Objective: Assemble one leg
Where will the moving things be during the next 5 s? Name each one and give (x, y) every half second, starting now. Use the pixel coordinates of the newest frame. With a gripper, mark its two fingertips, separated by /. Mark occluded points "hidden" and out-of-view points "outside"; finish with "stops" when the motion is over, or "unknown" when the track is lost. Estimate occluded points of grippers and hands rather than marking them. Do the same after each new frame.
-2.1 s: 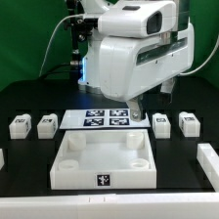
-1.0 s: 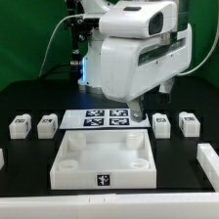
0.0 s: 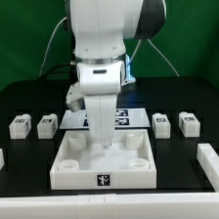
white square tabletop: (104, 159) (103, 161) (102, 164) (107, 165) (127, 168) (152, 170) (162, 171) stops
gripper: (105, 146)/(105, 130) (104, 148)/(105, 136) (104, 143)/(105, 141) (104, 143)/(105, 141) (126, 145)/(126, 144) (152, 152)/(151, 151) (152, 153)/(151, 150) (153, 160)/(149, 144) (153, 161)/(148, 144) (150, 160)/(147, 143) (157, 131)/(170, 118)

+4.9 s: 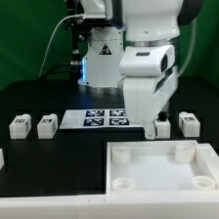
white table leg with tags: (190, 125) (190, 125) (190, 125) (190, 125) (190, 125) (190, 125) (190, 125) (191, 124) (193, 124) (193, 115) (193, 94)
gripper: (152, 136)/(161, 122) (168, 125)/(194, 115) (184, 119)/(217, 114) (182, 117)/(214, 112) (183, 121)/(215, 116) (180, 121)/(211, 118) (180, 123)/(209, 121) (185, 123)/(203, 122) (188, 123)/(201, 122) (187, 120)/(200, 119) (185, 90)/(200, 87)

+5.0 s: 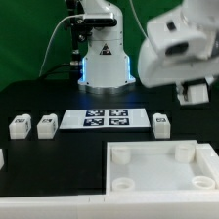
white table leg with tags: (193, 94) (192, 86) (195, 78) (189, 99) (195, 117) (202, 139) (206, 156) (206, 161) stops
gripper: (185, 90)/(200, 87) (184, 84)/(200, 82) (181, 66)/(200, 64) (176, 79)/(194, 77) (183, 108)/(202, 105) (192, 129)/(212, 125) (194, 144)/(214, 141) (193, 151)/(212, 148) (193, 153)/(212, 150) (181, 156)/outside (181, 156)/outside

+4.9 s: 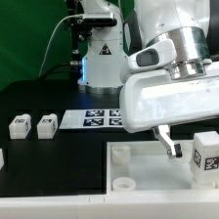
gripper: (181, 156)/outside (187, 141)/outside (187, 147)/outside (183, 155)/outside (190, 153)/outside (195, 150)/(217, 149) (201, 147)/outside (206, 147)/outside (190, 150)/outside (183, 154)/outside (183, 158)/outside

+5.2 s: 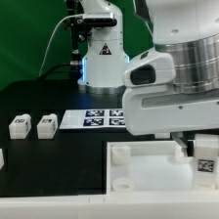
gripper: (189, 156)/outside (200, 152)/(217, 156) (214, 154)/outside (201, 152)/outside (190, 155)/outside (189, 156)/outside (197, 154)/outside (204, 153)/(216, 160) (204, 151)/outside (188, 151)/outside (184, 157)/outside

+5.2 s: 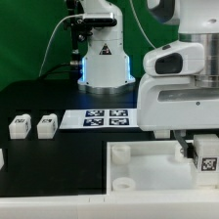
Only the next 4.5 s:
gripper: (189, 157)/outside (198, 155)/outside (206, 155)/(217, 163) (206, 153)/outside (192, 152)/outside (183, 160)/outside (192, 161)/outside (194, 158)/(216, 161) (201, 156)/(209, 164) (198, 154)/(217, 169)

